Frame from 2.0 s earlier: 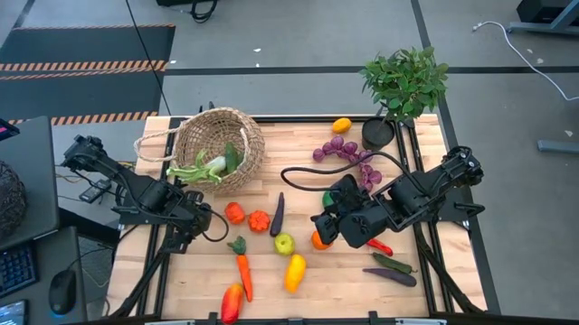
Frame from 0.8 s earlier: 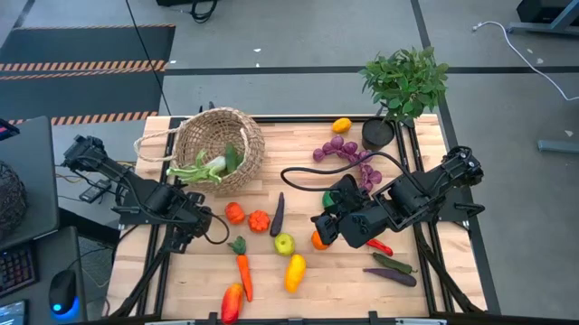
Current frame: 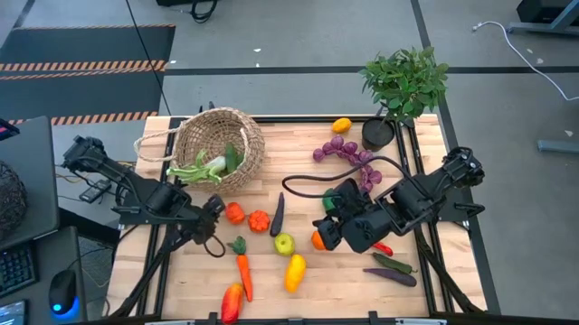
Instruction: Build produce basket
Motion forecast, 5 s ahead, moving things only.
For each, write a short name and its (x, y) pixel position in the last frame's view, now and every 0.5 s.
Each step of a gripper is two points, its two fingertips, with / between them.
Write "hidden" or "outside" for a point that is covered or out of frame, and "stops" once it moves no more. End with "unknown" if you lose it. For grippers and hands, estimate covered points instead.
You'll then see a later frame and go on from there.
robot's left gripper: (219, 222)/(206, 233) (239, 210)/(226, 219) (240, 206)/(227, 215) (239, 215)/(230, 222) (238, 216)/(235, 219) (236, 217)/(227, 227) (239, 207)/(225, 224) (237, 211)/(223, 228) (230, 212)/(219, 228) (237, 217)/(232, 231) (239, 212)/(238, 226)
robot's right gripper: (314, 223)/(326, 213) (316, 223)/(328, 214) (316, 221)/(329, 212) (319, 220)/(331, 210) (325, 214)/(337, 204) (327, 210)/(339, 199) stops

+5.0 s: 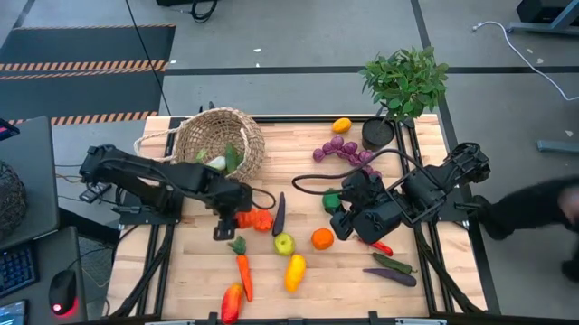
orange-red bell pepper: (244, 218) (229, 181) (233, 172) (237, 163) (241, 154) stops
robot's left gripper: (239, 212)/(238, 226) (221, 177)/(225, 192) (210, 134)/(220, 147) (207, 126)/(217, 143) (217, 123)/(229, 135) (240, 146)/(250, 155) (222, 151)/(226, 156) (215, 178)/(215, 179) (238, 197)/(238, 197) (274, 194)/(274, 194) (239, 159)/(239, 159)
robot's right gripper: (327, 210)/(338, 198) (327, 212)/(337, 198) (320, 200)/(332, 188) (308, 174)/(321, 166) (305, 162)/(318, 152) (299, 164)/(305, 150) (308, 182)/(313, 169) (288, 194)/(298, 188) (286, 188)/(296, 184) (304, 197)/(314, 189) (302, 197)/(311, 189)

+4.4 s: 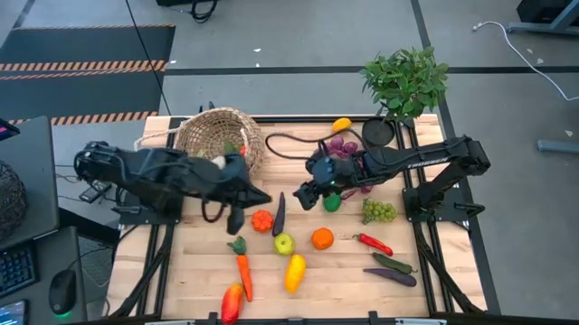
small orange pumpkin: (262, 220) (262, 220) (262, 220) (262, 220) (262, 219) (256, 220) (249, 220) stops
robot's left gripper: (271, 199)/(271, 199) (246, 164)/(246, 164) (224, 157)/(224, 157) (195, 157)/(195, 158) (196, 159)/(194, 162) (195, 158)/(194, 161) (202, 162)/(201, 164) (203, 168)/(202, 170) (202, 174)/(200, 176) (200, 180)/(198, 182) (200, 180)/(199, 182)
robot's right gripper: (295, 194)/(305, 187) (306, 199)/(315, 190) (297, 193)/(307, 188) (277, 209)/(290, 206) (273, 221)/(289, 217) (277, 216)/(292, 212) (279, 218)/(294, 214) (283, 216)/(292, 213) (277, 217)/(288, 216) (277, 214)/(289, 214) (282, 216)/(289, 215)

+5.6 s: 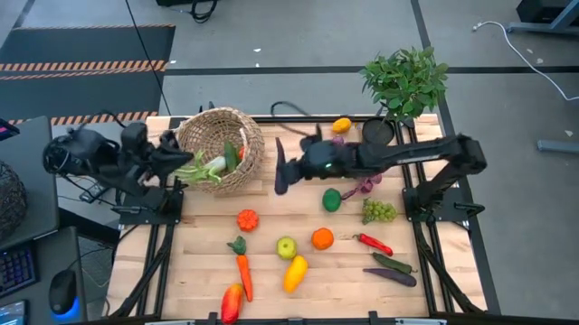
dark purple eggplant: (281, 169) (268, 123) (257, 132) (246, 141) (235, 150) stops
robot's left gripper: (195, 155)/(193, 158) (190, 127)/(189, 136) (176, 110)/(176, 122) (184, 125)/(184, 135) (191, 143)/(189, 153) (195, 162)/(193, 172) (195, 166)/(193, 176) stops
robot's right gripper: (278, 168)/(283, 166) (266, 122)/(270, 121) (228, 112)/(233, 108) (218, 125)/(224, 119) (218, 121)/(232, 110) (242, 177)/(256, 163) (234, 222)/(247, 207) (235, 221)/(251, 207) (239, 220)/(256, 206) (239, 226)/(255, 212) (241, 228)/(255, 216)

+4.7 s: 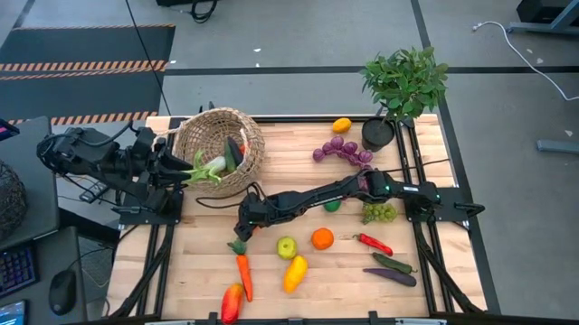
small orange pumpkin: (251, 222) (230, 213) (215, 189) (211, 150) (225, 163) (233, 164) stops
robot's left gripper: (195, 169)/(193, 177) (194, 168)/(191, 177) (181, 148)/(177, 158) (186, 149)/(183, 159) (187, 145)/(185, 155) (188, 145)/(186, 155) (194, 145)/(194, 155) (202, 149)/(202, 159) (202, 159)/(200, 169) (203, 161)/(201, 171) (206, 165)/(205, 175)
robot's right gripper: (240, 227)/(256, 213) (229, 229)/(242, 217) (207, 198)/(218, 180) (204, 153)/(217, 136) (205, 139)/(219, 119) (227, 128)/(242, 107) (261, 162)/(277, 146) (305, 189)/(324, 178) (320, 202)/(340, 190) (322, 210)/(341, 198) (324, 211)/(339, 200)

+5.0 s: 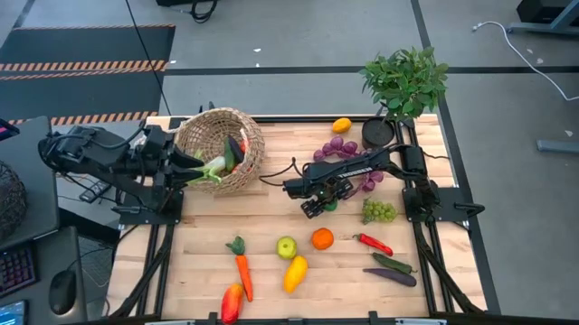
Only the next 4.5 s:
dark green lime: (328, 200) (305, 171) (282, 142) (264, 121) (251, 104) (240, 110) (229, 116) (224, 119) (227, 131) (231, 136)
robot's left gripper: (206, 165)/(205, 175) (207, 166)/(207, 175) (207, 159)/(208, 167) (206, 153)/(208, 161) (205, 144)/(208, 152) stops
robot's right gripper: (324, 211)/(339, 200) (314, 201)/(326, 192) (284, 158)/(297, 148) (253, 128)/(264, 117) (241, 115)/(251, 105) (237, 112)/(245, 101) (223, 125)/(231, 112) (216, 133)/(224, 121) (217, 130)/(229, 115) (222, 124)/(235, 109)

